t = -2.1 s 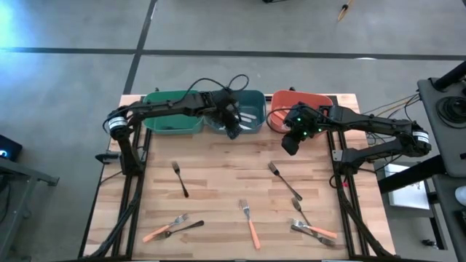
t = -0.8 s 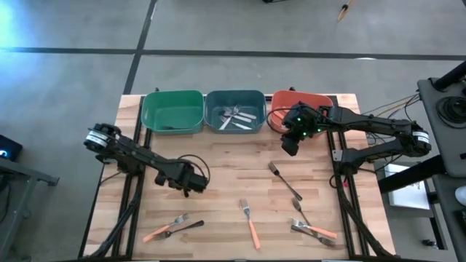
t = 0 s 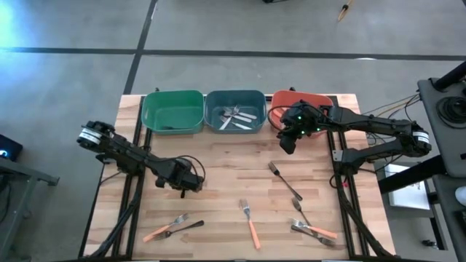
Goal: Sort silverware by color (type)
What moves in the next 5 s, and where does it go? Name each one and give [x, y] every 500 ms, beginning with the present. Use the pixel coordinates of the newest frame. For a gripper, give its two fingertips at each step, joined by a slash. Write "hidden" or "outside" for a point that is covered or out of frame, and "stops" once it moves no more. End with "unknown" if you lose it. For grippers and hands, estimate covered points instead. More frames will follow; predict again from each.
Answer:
black metal fork: [183, 179] [224, 180] [234, 183] [234, 183] [234, 183] [234, 183] [233, 182] [228, 181] [214, 160] [197, 135] [180, 109]
robot's left gripper: [186, 184]/[186, 184] [211, 171]/[211, 171] [215, 168]/[215, 168] [233, 177]/[237, 179] [236, 174]/[238, 177] [233, 179]/[236, 181] [230, 181]/[233, 184] [229, 181]/[229, 181] [213, 149]/[213, 149] [175, 107]/[175, 107] [170, 96]/[171, 97]
robot's right gripper: [277, 136]/[278, 134] [276, 136]/[277, 134] [276, 135]/[277, 134] [276, 135]/[277, 134] [277, 136]/[278, 135] [279, 137]/[280, 136] [279, 137]/[280, 136] [279, 137]/[280, 136] [278, 137]/[279, 135] [279, 132]/[281, 130] [281, 126]/[283, 124]

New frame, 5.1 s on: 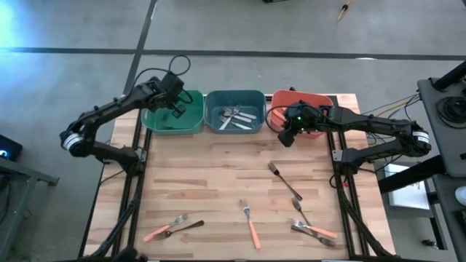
black metal fork: [177, 104] [183, 118] stops
robot's left gripper: [170, 97]/[171, 98] [191, 114]/[194, 116] [189, 169]/[193, 172] [174, 202]/[177, 206] [169, 218]/[172, 223] [171, 219]/[174, 224] [172, 223]/[174, 227] [172, 222]/[174, 227] [174, 225]/[176, 229] [173, 225]/[176, 228] [180, 220]/[180, 220]

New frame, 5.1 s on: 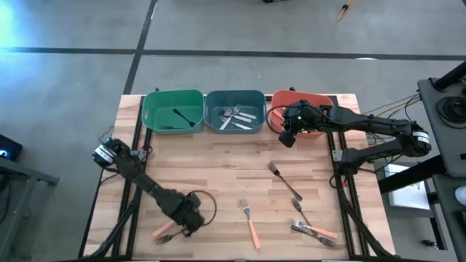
fork with pink handle: [173, 223] [209, 197] [221, 195] [222, 195] [222, 196] hidden hidden hidden hidden hidden hidden
robot's left gripper: [183, 215]/[183, 215] [215, 185]/[215, 185] [228, 182]/[228, 182] [229, 197]/[231, 199] [220, 196]/[224, 200] [216, 203]/[220, 207] [214, 205]/[218, 209] [218, 209]/[220, 210] [219, 200]/[220, 200] [242, 183]/[242, 184] [249, 169]/[249, 170]

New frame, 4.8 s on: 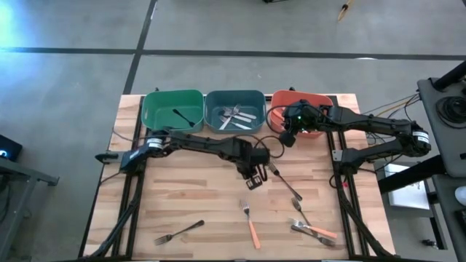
fork with pink handle: hidden hidden hidden hidden [269, 78] [274, 75] [279, 80] [280, 81] [280, 81] [285, 83] [301, 104]
robot's left gripper: [250, 172]/[251, 174] [243, 154]/[244, 156] [245, 136]/[246, 138] [248, 114]/[249, 115] [261, 95]/[262, 96] [268, 94]/[269, 95] [272, 98]/[272, 99] [272, 99]/[273, 100] [272, 98]/[273, 99] [271, 98]/[274, 103] [262, 104]/[265, 110]
robot's right gripper: [281, 124]/[282, 122] [279, 123]/[281, 121] [273, 117]/[274, 116] [270, 104]/[272, 103] [271, 101]/[276, 98] [276, 91]/[282, 90] [274, 88]/[280, 88] [270, 89]/[275, 88] [273, 89]/[274, 89] [277, 92]/[279, 92] [307, 100]/[309, 98]

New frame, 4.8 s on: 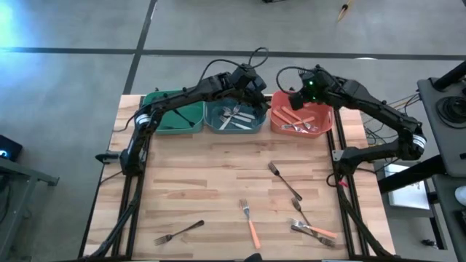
fork with pink handle: [299, 89] [303, 127] [303, 127] hidden [304, 127] stops
robot's left gripper: [267, 101]/[270, 106] [256, 104]/[259, 110] [226, 115]/[228, 122] [212, 131]/[213, 138] [195, 168]/[196, 175] [187, 201]/[189, 209] [180, 224]/[185, 231] [187, 226]/[191, 233] [188, 227]/[191, 234] [182, 227]/[185, 235] [179, 229]/[182, 236]
robot's right gripper: [302, 91]/[304, 90] [308, 107]/[310, 105] [304, 129]/[310, 124] [299, 155]/[304, 149] [292, 168]/[296, 162] [295, 175]/[297, 169] [296, 179]/[297, 173] stops

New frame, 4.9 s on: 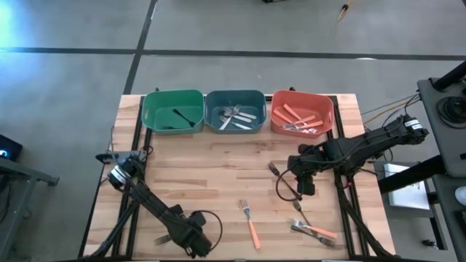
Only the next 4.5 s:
black metal fork: [179, 233] [180, 235] [189, 224] [202, 185] [199, 128] [178, 94] [172, 99] [183, 116] stops
robot's left gripper: [180, 228]/[183, 235] [180, 235]/[181, 235] [192, 228]/[192, 228] [213, 189]/[213, 189] [208, 129]/[208, 129] [179, 94]/[179, 94] [170, 96]/[170, 96] [171, 97]/[174, 100] [206, 133]/[206, 135] [215, 162]/[215, 166]
robot's right gripper: [295, 179]/[296, 173] [294, 180]/[294, 173] [293, 180]/[293, 173] [292, 179]/[292, 172] [291, 176]/[291, 169] [286, 151]/[288, 145] [286, 141]/[290, 135] [286, 141]/[289, 135] [285, 143]/[289, 138] [284, 156]/[288, 152]

